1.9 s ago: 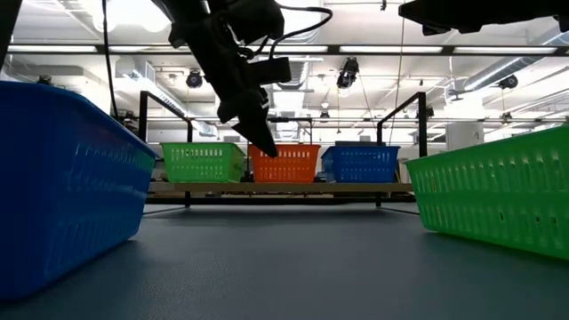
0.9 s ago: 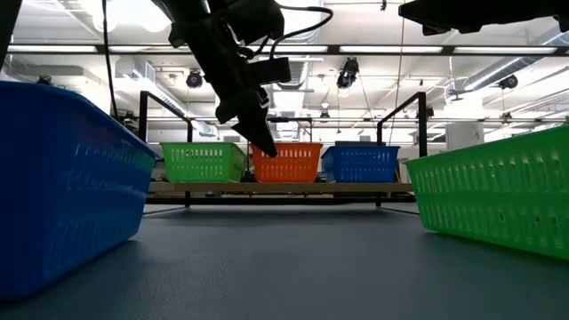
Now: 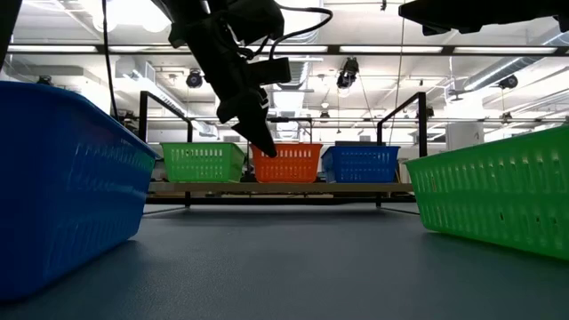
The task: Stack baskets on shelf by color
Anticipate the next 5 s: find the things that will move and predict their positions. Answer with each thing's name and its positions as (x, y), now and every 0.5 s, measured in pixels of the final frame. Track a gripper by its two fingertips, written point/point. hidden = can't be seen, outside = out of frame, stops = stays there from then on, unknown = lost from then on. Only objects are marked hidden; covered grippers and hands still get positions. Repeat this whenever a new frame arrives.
robot's left gripper: (274, 155)/(274, 155) (275, 154)/(275, 154) (278, 150)/(278, 152) (279, 120)/(279, 122) (285, 52)/(284, 48) (280, 21)/(274, 20) (241, 19)/(236, 18) (216, 11)/(210, 9) (209, 18)/(203, 15) stops
robot's right gripper: (400, 9)/(400, 9) (400, 9)/(400, 9) (400, 9)/(400, 9) (400, 10)/(400, 10) (401, 8)/(401, 8) outside (331, 21)/(331, 21) (316, 93)/(316, 93) (316, 124)/(316, 124) (321, 135)/(321, 135) (330, 146)/(330, 146)

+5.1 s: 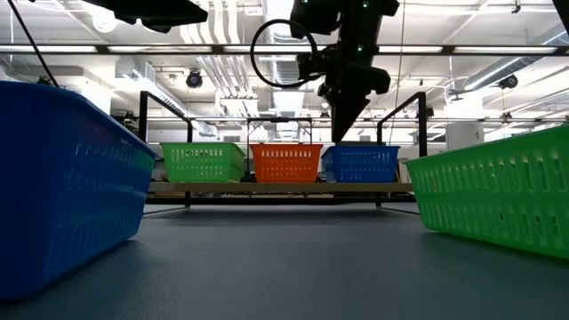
robot's left gripper: (206, 16)/(200, 13) (206, 16)/(200, 13) (206, 16)/(200, 13) (206, 15)/(200, 12) (209, 13)/(204, 7) (231, 50)/(229, 40) (235, 7)/outside outside outside outside outside
robot's right gripper: (333, 144)/(333, 144) (341, 151)/(341, 151) (352, 156)/(352, 156) (351, 141)/(351, 141) (357, 55)/(357, 55) (402, 5)/(402, 5) (373, 30)/(373, 30) (389, 23)/(389, 23) (392, 25)/(392, 25) stops

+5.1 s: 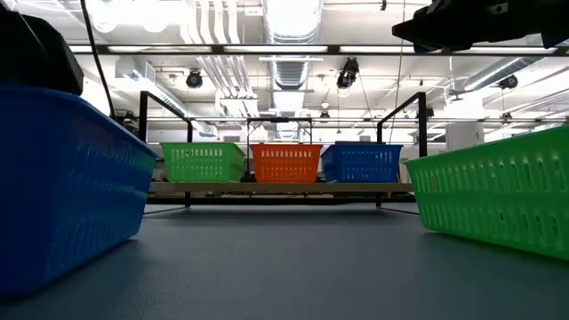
blue plastic basket: (68, 187) (91, 123) (205, 93) (320, 64) (349, 91) (351, 110) (352, 118) (355, 122) (357, 134) (360, 155) (360, 159)
robot's left gripper: outside outside outside (334, 30)/(334, 30) (351, 82)/(351, 82) (356, 99)/(356, 99) (357, 107)/(357, 107) (359, 114)/(359, 114) (359, 112)/(362, 113) (367, 61)/(371, 59) (278, 49)/(278, 39)
robot's right gripper: (393, 29)/(393, 29) (394, 32)/(394, 32) (403, 47)/(403, 47) (424, 31)/(424, 31) (435, 27)/(435, 27) stops

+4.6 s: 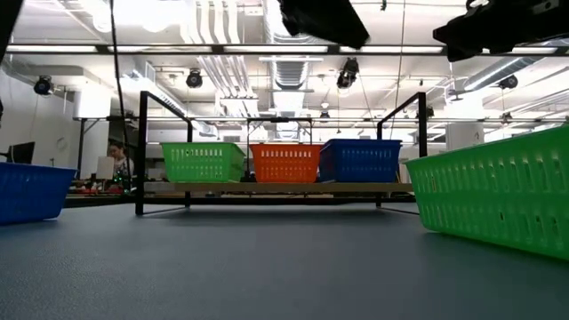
blue plastic basket: (30, 193) (30, 193) (30, 193) (30, 193) (30, 193) (30, 193) (33, 193) (47, 194) stops
robot's left gripper: (360, 43)/(362, 39) (243, 67)/(244, 56) (87, 60)/(87, 42) outside outside outside outside outside outside outside outside
robot's right gripper: (435, 33)/(435, 33) (435, 32)/(435, 32) (436, 34)/(436, 34) (435, 26)/(435, 26) (435, 16)/(435, 16) stops

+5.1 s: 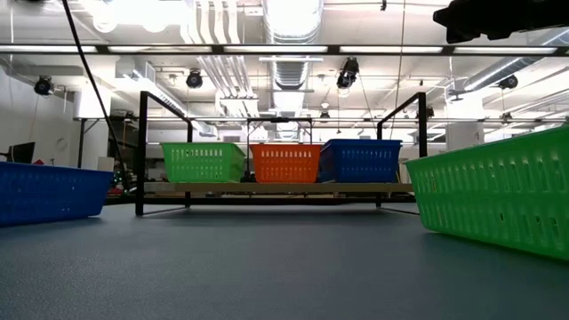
orange plastic basket: hidden (220, 49) (270, 114) (274, 136) (278, 159) (279, 159) (283, 158) stops
robot's left gripper: outside outside (273, 92)/(273, 92) (277, 115)/(277, 115) (283, 118)/(284, 118) (304, 136)/(306, 137) (315, 139)/(315, 139) (317, 117)/(317, 117) (313, 129)/(313, 129) (315, 134)/(315, 134) (312, 138)/(313, 138)

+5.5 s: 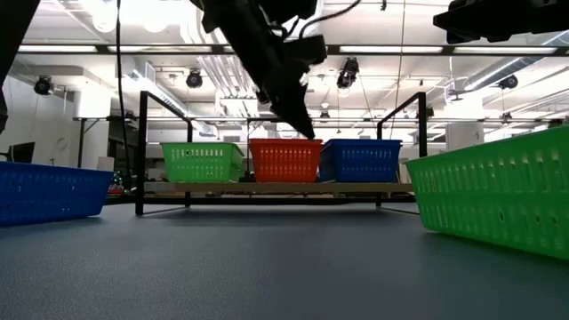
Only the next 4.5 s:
green plastic basket: (501, 192) (501, 192) (501, 192) (501, 192) (501, 192) (501, 192) (413, 124) (304, 39) (226, 65) (210, 101)
robot's left gripper: (312, 135)/(312, 135) (352, 15)/(352, 14) outside outside outside outside outside outside outside outside
robot's right gripper: (435, 19)/(435, 19) outside outside outside outside outside outside (291, 18)/(291, 18) (209, 59)/(209, 59) (196, 94)/(196, 94)

